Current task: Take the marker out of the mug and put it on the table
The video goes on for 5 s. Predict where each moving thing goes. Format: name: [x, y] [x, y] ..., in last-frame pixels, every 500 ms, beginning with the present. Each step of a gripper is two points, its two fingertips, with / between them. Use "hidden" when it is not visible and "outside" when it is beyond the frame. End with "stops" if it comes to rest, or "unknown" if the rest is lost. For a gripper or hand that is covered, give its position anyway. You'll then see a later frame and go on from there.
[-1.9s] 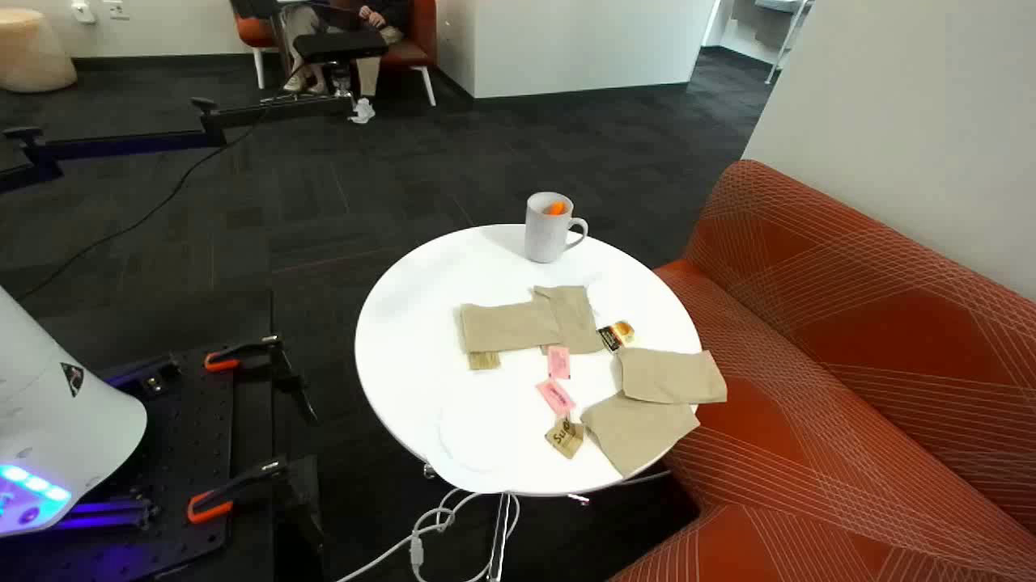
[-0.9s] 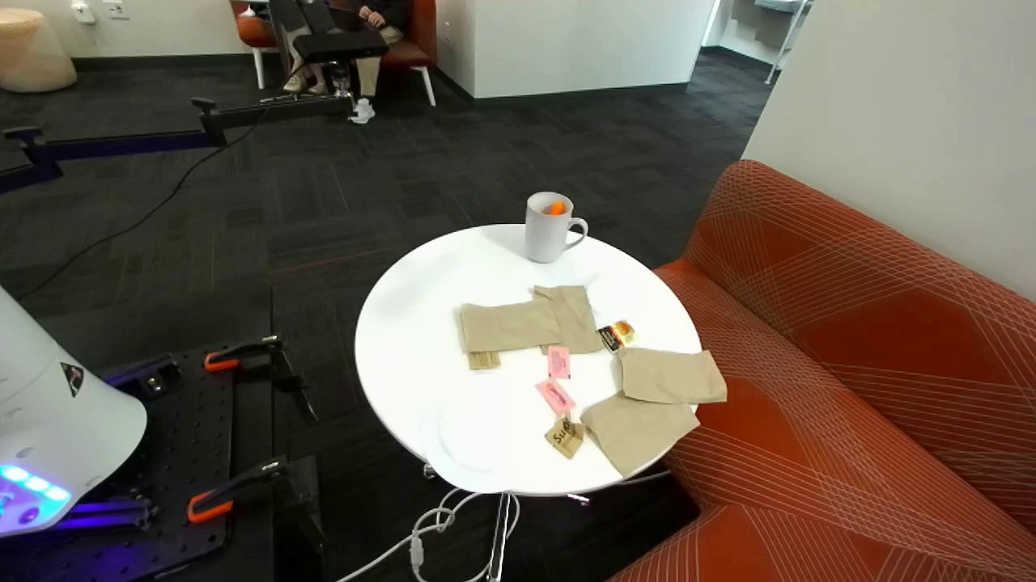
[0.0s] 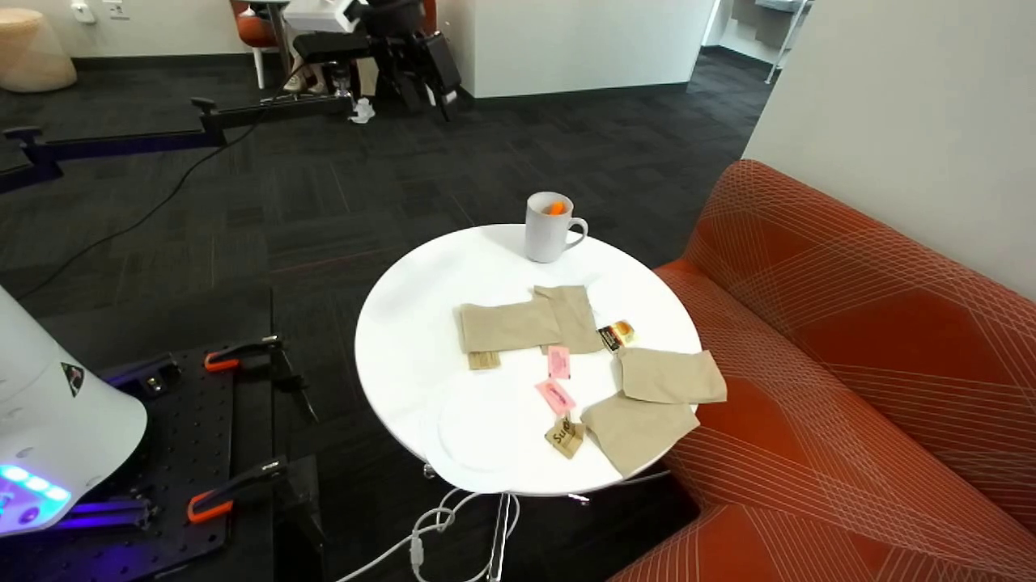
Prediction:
gripper: [455, 116]/[418, 108] [503, 136]/[467, 127] [538, 153]/[504, 143] [559, 173]/[526, 162] [562, 190]/[538, 181] [559, 200]/[540, 192] [555, 205]/[539, 198] [556, 207]/[541, 201] [559, 209]/[545, 202] [563, 208]/[553, 203] [567, 203]/[560, 200]

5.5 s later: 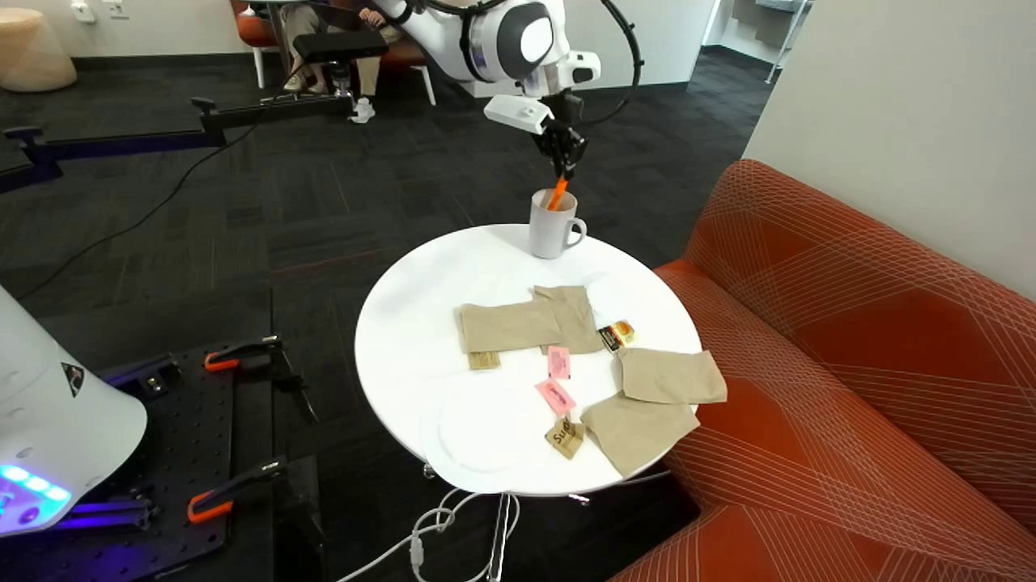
orange marker: [555, 200] [550, 152] [525, 96] [491, 102] [456, 173] [431, 225] [406, 275] [415, 287] [417, 296] stops
gripper: [571, 177]/[564, 174] [566, 123]/[559, 121] [541, 57]/[532, 56] [508, 58]/[499, 57] [478, 139]/[471, 135] [454, 212]/[448, 207] [435, 265]/[432, 258] [442, 279]/[441, 271] [447, 294]/[447, 286] [447, 304]/[448, 290] [459, 304]/[460, 271]

